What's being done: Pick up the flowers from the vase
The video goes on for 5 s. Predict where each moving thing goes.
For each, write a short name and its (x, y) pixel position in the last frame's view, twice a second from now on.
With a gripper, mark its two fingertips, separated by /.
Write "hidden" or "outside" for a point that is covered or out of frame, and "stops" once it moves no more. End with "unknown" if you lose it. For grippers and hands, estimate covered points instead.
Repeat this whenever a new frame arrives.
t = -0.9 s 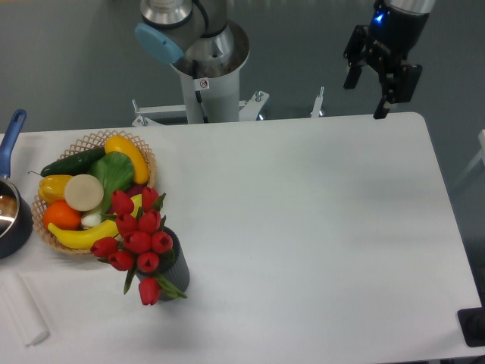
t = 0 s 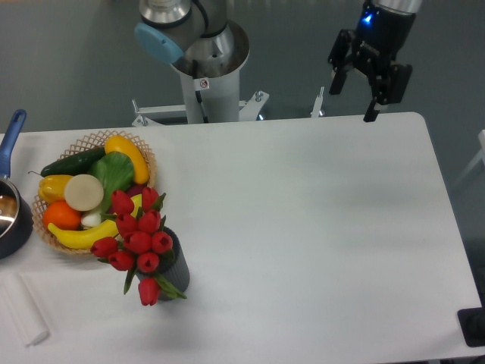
gripper: (365, 119)/(333, 93) (355, 134)/(313, 111) (335, 159)/(285, 137) (278, 198)/(236, 168) (248, 220)/(211, 186) (226, 230)/(192, 195) (202, 249)/(173, 212) (178, 260)/(152, 220) (173, 265)/(148, 225) (163, 274)/(140, 233) (152, 270)/(136, 242)

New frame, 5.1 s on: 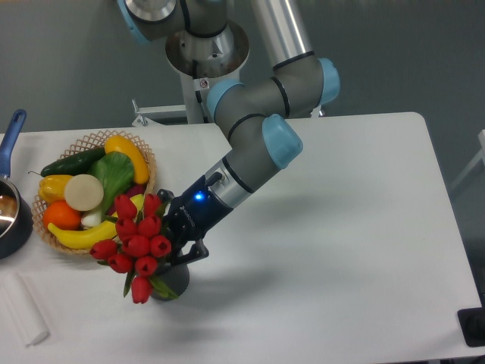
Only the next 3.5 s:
red tulip bouquet: (139, 249) (139, 247) (144, 235) (153, 217) (167, 204) (184, 191) (219, 180) (271, 173)
gripper: (151, 269)/(136, 243) (148, 265)/(139, 249) (148, 257)/(138, 240) (153, 240)/(141, 223) (161, 234)/(146, 216) (171, 224)/(154, 205) (197, 214)/(178, 195) (273, 211)/(252, 194)

